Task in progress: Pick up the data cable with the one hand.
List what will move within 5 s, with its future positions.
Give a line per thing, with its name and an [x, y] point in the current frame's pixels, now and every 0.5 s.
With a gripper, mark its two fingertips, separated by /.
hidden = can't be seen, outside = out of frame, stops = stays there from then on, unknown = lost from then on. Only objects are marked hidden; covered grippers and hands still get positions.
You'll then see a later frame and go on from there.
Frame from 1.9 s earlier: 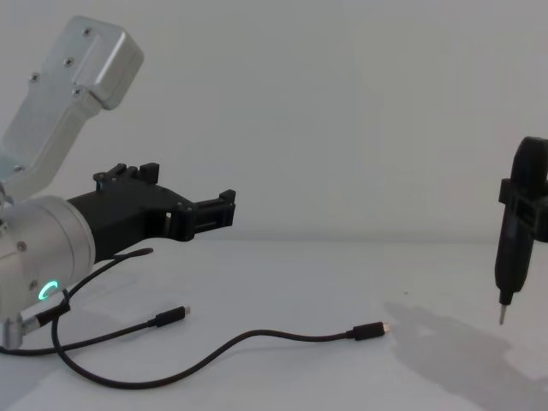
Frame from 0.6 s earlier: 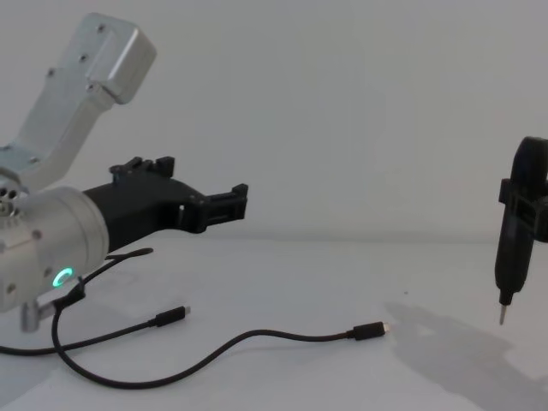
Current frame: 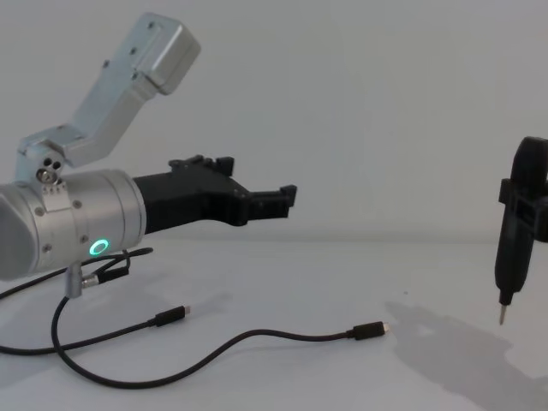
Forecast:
left gripper: [289, 195]/[226, 166] [301, 222]/[247, 195] [298, 259]/[248, 228] [295, 296]/[249, 260] [292, 333]/[250, 293] [291, 331]/[250, 288] [297, 347]/[257, 303] [292, 372]/[254, 327] [287, 371]/[254, 329] [282, 369]/[253, 332] [279, 368]/[254, 334]

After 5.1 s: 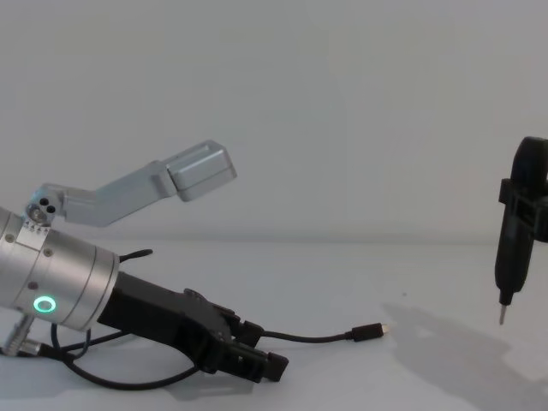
black test pen: [519, 223] [519, 223] [519, 223] [512, 218] [493, 220] [466, 225] [443, 229] [433, 233] [424, 237] [415, 240] [408, 241]
left gripper: [278, 367]/[254, 335] [276, 365]/[255, 336] [273, 362]/[256, 338] [271, 360]/[257, 341] [268, 358]/[258, 343] [265, 356]/[259, 346] stops
right gripper: [506, 191]/[539, 192] [506, 191]/[539, 192] [506, 191]/[539, 192] [499, 188]/[535, 189] [480, 191]/[515, 190] [453, 197]/[487, 196] [429, 202]/[462, 200] [419, 206]/[452, 204] [410, 210]/[443, 207] [402, 212]/[434, 210] [395, 213]/[427, 211]

